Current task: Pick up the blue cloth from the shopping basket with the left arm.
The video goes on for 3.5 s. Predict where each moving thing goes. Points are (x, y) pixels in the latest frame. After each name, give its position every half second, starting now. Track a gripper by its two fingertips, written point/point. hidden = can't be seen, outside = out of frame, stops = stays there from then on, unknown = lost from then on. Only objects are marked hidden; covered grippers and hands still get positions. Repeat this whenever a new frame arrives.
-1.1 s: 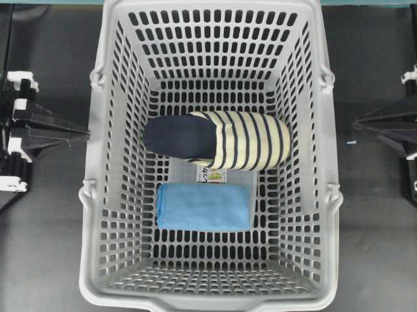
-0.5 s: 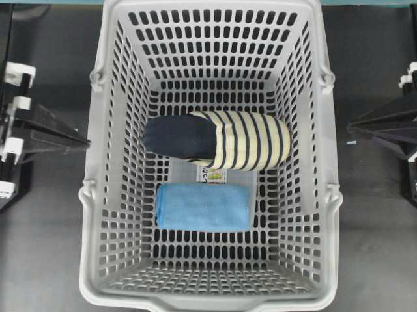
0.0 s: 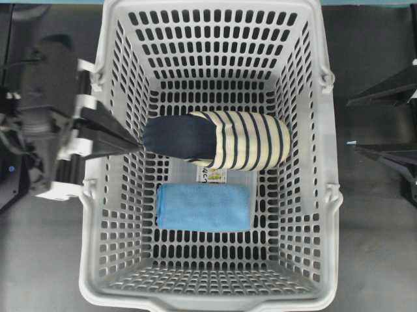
blue cloth: (203, 207) (203, 207) (203, 207) (203, 207) (203, 209) (207, 197) (209, 188) (209, 190)
robot's left gripper: (161, 143)/(161, 148) (216, 156)/(212, 209) (236, 183)/(233, 230) (225, 191)/(221, 232) (224, 206)/(223, 216) (237, 186)/(235, 199) (246, 183)/(245, 197) (246, 183)/(245, 197)
robot's right gripper: (371, 151)/(364, 93) (372, 147)/(366, 90) (374, 145)/(368, 88) (376, 144)/(370, 87) (375, 142)/(370, 86) (383, 141)/(377, 85) stops

